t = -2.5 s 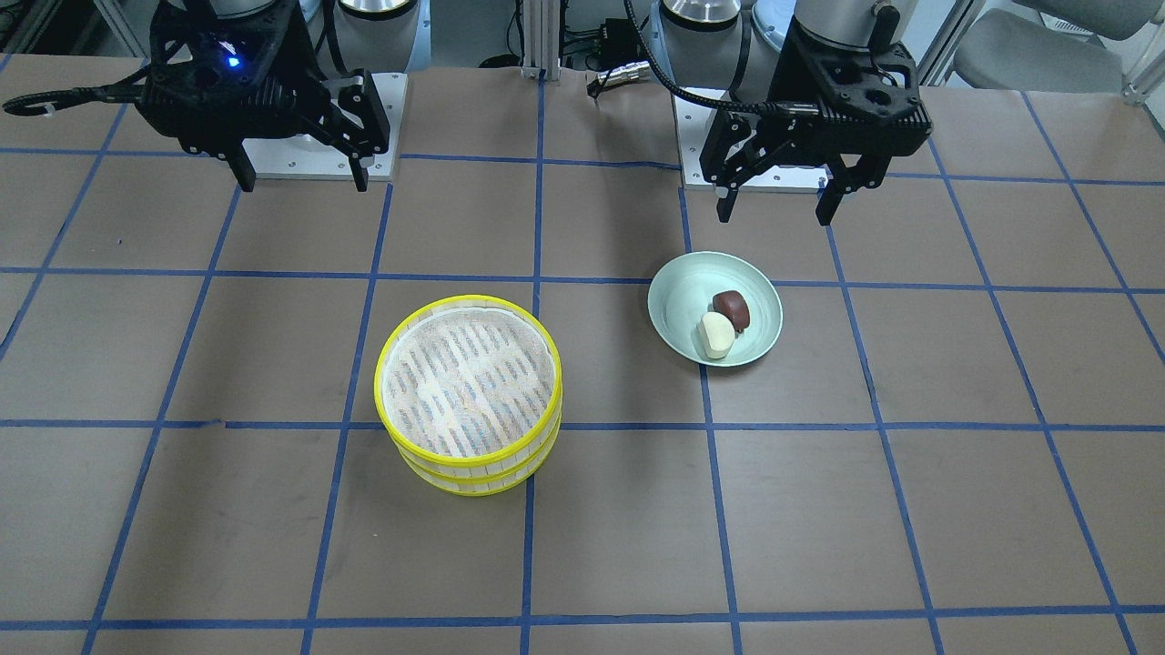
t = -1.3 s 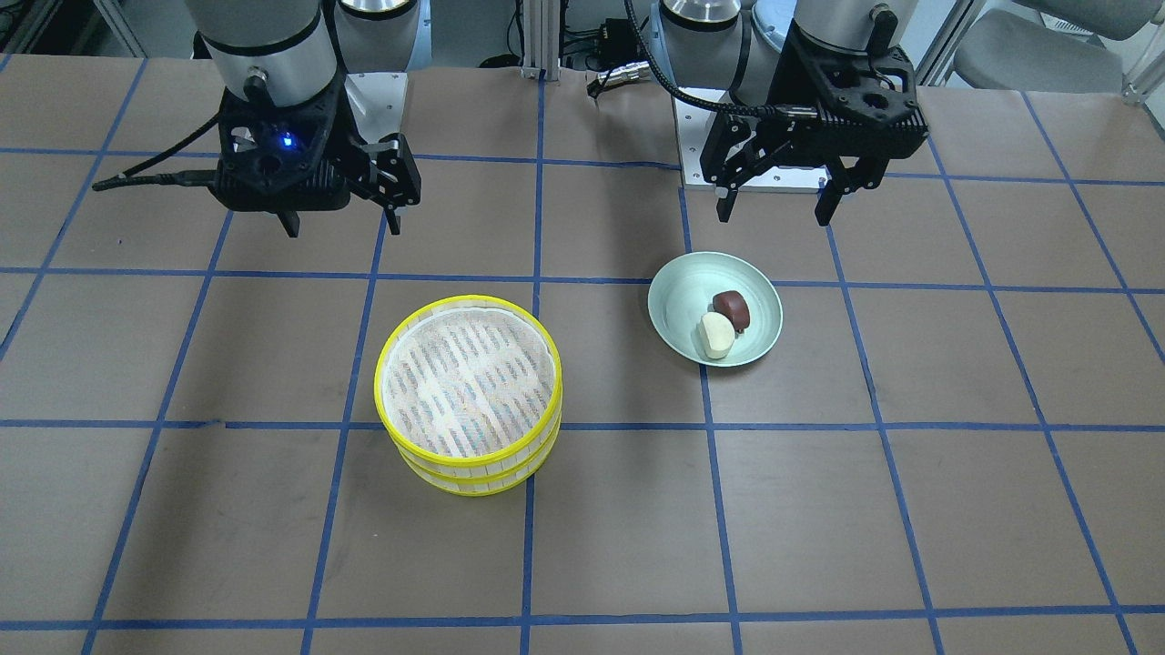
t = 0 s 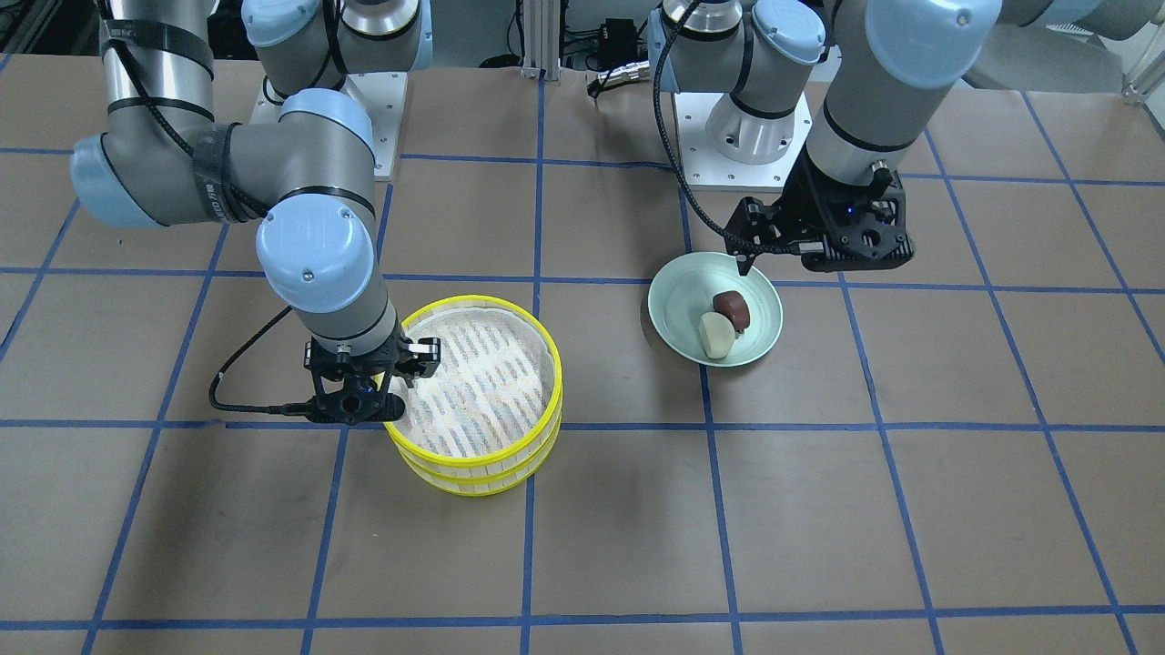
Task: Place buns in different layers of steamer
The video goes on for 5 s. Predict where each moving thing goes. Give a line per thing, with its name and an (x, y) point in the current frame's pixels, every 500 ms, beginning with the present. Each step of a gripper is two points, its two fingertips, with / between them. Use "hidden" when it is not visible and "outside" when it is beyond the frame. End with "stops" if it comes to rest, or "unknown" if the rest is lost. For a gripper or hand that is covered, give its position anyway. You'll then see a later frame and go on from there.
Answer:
yellow-rimmed steamer layer: (470, 386) (452, 356) (434, 327) (420, 283) (411, 251) (411, 249) (346, 247) (278, 244) (258, 244) (257, 245) (270, 263)
white bun: (717, 335) (717, 335) (717, 335) (717, 335) (721, 341) (731, 360) hidden hidden hidden hidden hidden
robot's left gripper: (820, 266)/(743, 270) (792, 309)/(724, 312) (765, 329)/(704, 332) (749, 335)/(694, 338) (728, 332)/(707, 335) (733, 351)/(725, 352) (686, 373)/(680, 374) (582, 391)/(577, 392) (495, 390)/(488, 390) (526, 392)/(474, 398) (542, 392)/(477, 400)
robot's right gripper: (413, 378)/(366, 380) (388, 380)/(382, 381) (350, 338)/(343, 338) (303, 253)/(295, 252) (307, 240)/(300, 240) (307, 240)/(299, 240) (268, 245)/(260, 245) (155, 247)/(147, 247) (142, 245)/(134, 246) stops

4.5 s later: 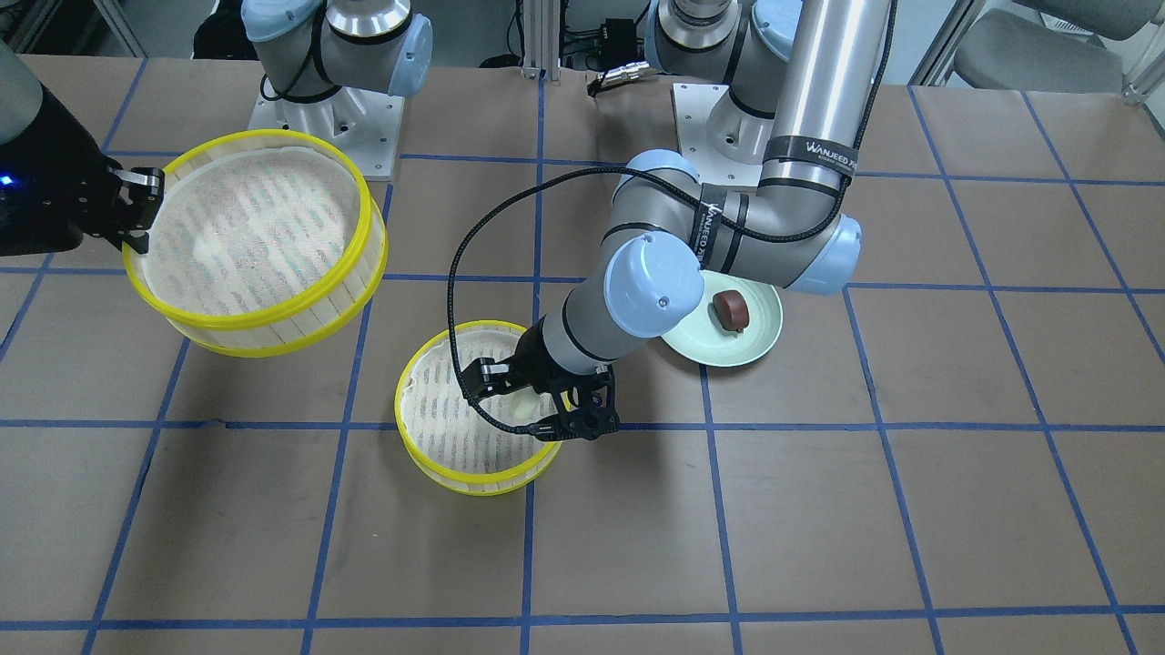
yellow-rimmed steamer layer: (257, 244) (270, 263) (283, 281) (322, 307) (389, 339) (457, 372) (478, 383) stops
brown bun: (732, 309) (732, 309) (732, 309) (732, 309) (732, 309) (732, 309) hidden hidden hidden (721, 333) (663, 332)
robot's left gripper: (525, 392)/(473, 398) (542, 392)/(477, 400) (571, 397)/(504, 405) (705, 359)/(636, 367) (764, 308)/(698, 313) (759, 287)/(700, 293) (750, 290)/(696, 297) (738, 287)/(697, 293) (724, 295)/(717, 296) (718, 307)/(713, 308) (653, 303)/(650, 304)
robot's right gripper: (143, 245)/(135, 246) (145, 245)/(137, 246) (151, 259)/(143, 260) (243, 321)/(235, 322) (372, 385)/(366, 386) (385, 383)/(379, 383) (388, 385)/(382, 386) (390, 384)/(380, 385) (405, 359)/(340, 361) (383, 243)/(284, 245) (355, 212)/(251, 213)

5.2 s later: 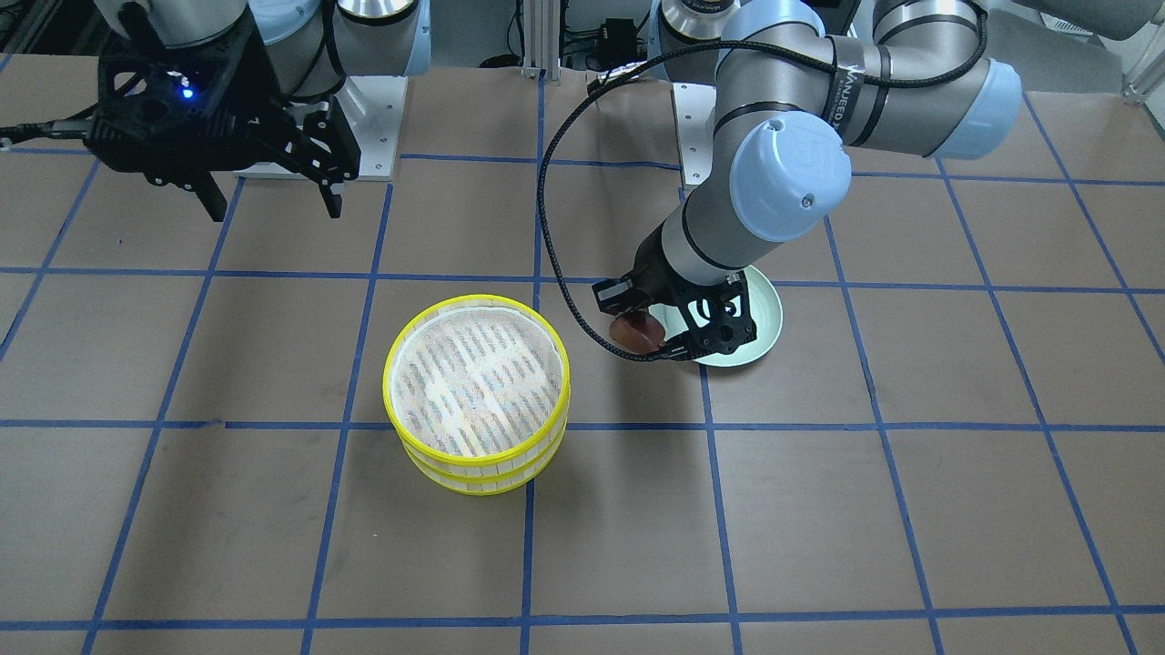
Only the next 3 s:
brown bun: (635, 331) (569, 334) (502, 337) (435, 340) stops
robot's left gripper: (619, 308)/(615, 309) (500, 318)/(497, 318) (477, 315)/(452, 317) (559, 330)/(491, 337) (701, 330)/(628, 331) (832, 261)/(746, 259) (862, 220)/(771, 221)
robot's right gripper: (333, 214)/(228, 217) (302, 213)/(196, 219) (296, 223)/(188, 227) stops

